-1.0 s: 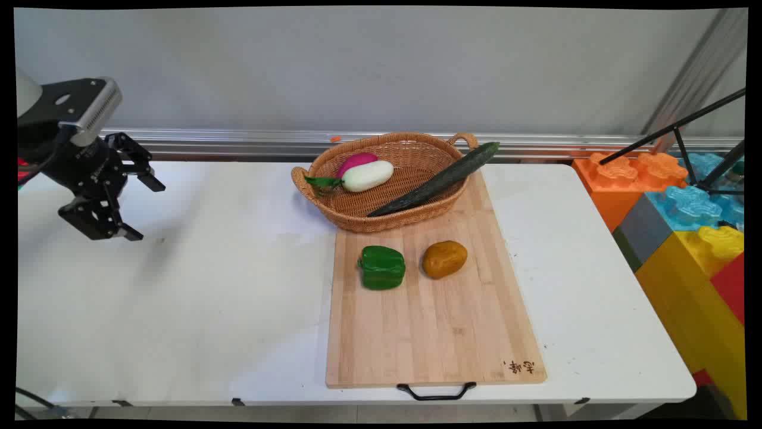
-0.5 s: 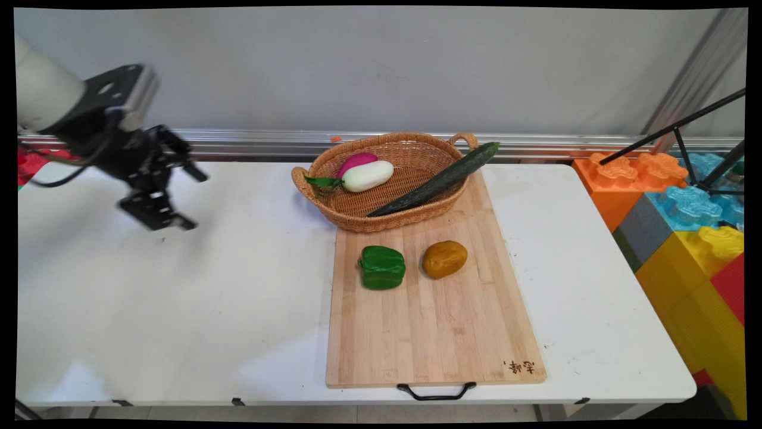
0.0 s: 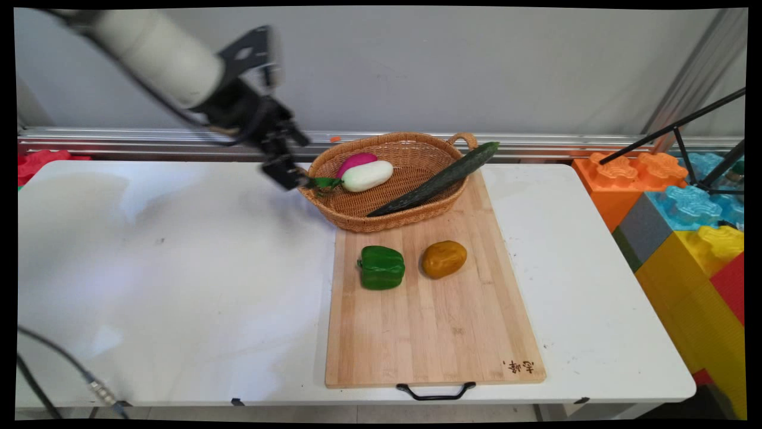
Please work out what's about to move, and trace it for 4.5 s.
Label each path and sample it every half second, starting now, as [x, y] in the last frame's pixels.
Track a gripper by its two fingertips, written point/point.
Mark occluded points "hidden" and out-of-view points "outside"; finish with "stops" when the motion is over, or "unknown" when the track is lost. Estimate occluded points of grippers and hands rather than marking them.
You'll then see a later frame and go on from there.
long green cucumber: [437, 182] [437, 182] [437, 182] [436, 182] [430, 182] [432, 175] [448, 141] [464, 171] [458, 229] [450, 277]
black two-finger gripper: [307, 143]/[312, 184] [381, 140]/[395, 165] [419, 154]/[433, 174] [430, 169]/[443, 187] [433, 176]/[441, 187] [433, 169]/[440, 180] [448, 137]/[455, 150] [461, 168]/[468, 184] [454, 227]/[458, 246] [444, 279]/[446, 298]

